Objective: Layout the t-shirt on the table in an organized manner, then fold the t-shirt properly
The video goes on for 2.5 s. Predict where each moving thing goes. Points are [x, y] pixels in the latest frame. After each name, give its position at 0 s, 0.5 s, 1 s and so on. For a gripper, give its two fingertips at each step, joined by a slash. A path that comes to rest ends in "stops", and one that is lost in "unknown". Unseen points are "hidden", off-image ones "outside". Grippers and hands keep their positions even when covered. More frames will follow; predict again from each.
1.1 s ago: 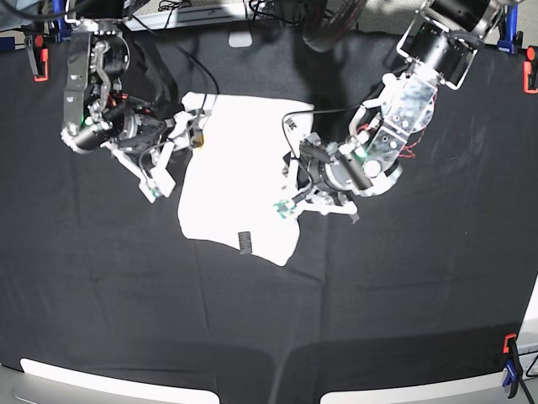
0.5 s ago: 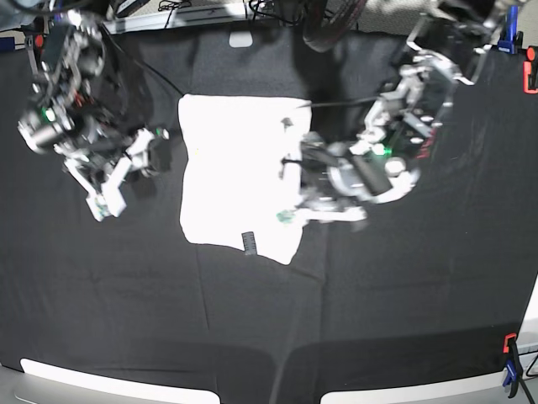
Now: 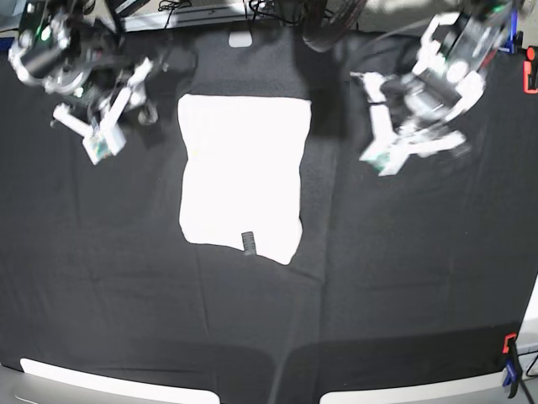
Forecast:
robot's left gripper: [405, 146]/[389, 134] [449, 23]/[431, 14] outside outside outside outside
robot's right gripper: [151, 118]/[131, 128] [160, 11]/[141, 22] outside outside outside outside

